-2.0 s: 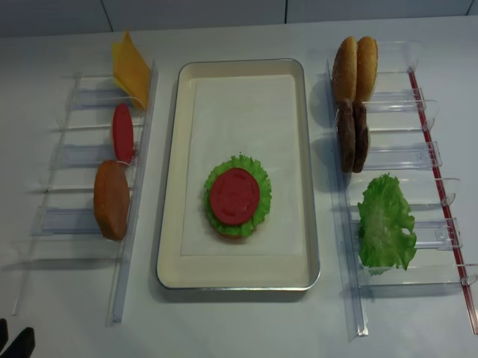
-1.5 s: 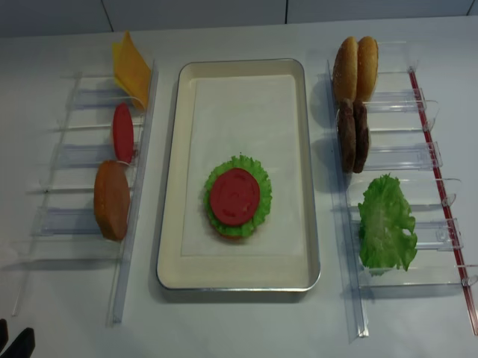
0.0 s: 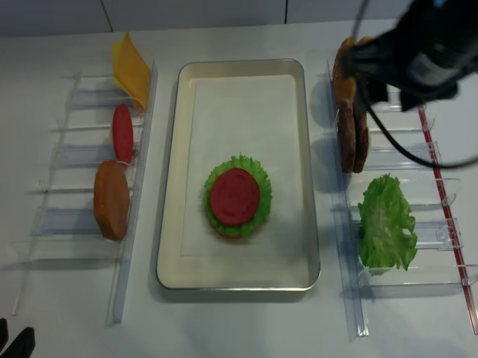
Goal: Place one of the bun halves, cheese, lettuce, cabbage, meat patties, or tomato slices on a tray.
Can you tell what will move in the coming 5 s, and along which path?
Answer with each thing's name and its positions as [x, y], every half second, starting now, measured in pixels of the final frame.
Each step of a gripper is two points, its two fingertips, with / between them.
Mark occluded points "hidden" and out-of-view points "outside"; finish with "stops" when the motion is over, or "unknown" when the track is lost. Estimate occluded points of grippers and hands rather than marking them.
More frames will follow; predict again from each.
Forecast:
brown meat patty: [346, 136] [346, 136] [346, 136] [346, 136] [346, 136] [346, 136] [347, 136] [348, 136] [349, 133] [349, 120] [349, 106]
right gripper: [358, 113]/[404, 110] [328, 121]/[368, 120] [322, 125]/[359, 126] [319, 129]/[357, 129] [329, 131]/[357, 131] [337, 132]/[357, 132] [344, 132]/[356, 132] [346, 132]/[356, 132] [347, 129]/[357, 129] [346, 116]/[356, 116] [346, 104]/[355, 104]

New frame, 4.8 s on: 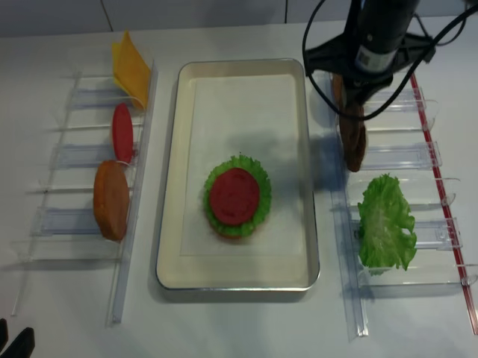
brown meat patty: [349, 113] [335, 103] [290, 106] [246, 131] [227, 168] [219, 182] [224, 186] [227, 186] [230, 186] [232, 187] [233, 189]
right gripper: [345, 108]/[355, 108] [334, 99]/[343, 100] [295, 97]/[305, 100] [254, 118]/[263, 123] [236, 153]/[245, 159] [227, 165]/[235, 171] [231, 170]/[239, 175] [236, 172]/[245, 177] [242, 173]/[250, 177] [244, 175]/[253, 179] [250, 176]/[263, 179]

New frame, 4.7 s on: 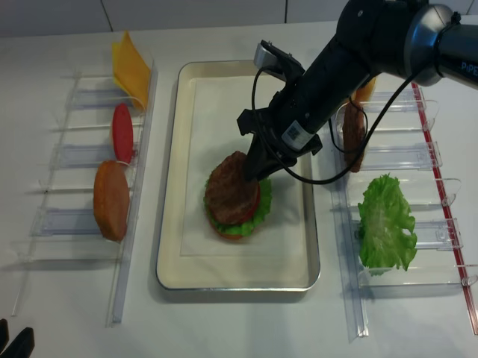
right gripper: [245, 176]/[254, 180] [252, 175]/[268, 178] [268, 152]/[291, 150] [312, 113]/[338, 107] [338, 89]/[367, 81] outside outside outside outside outside outside

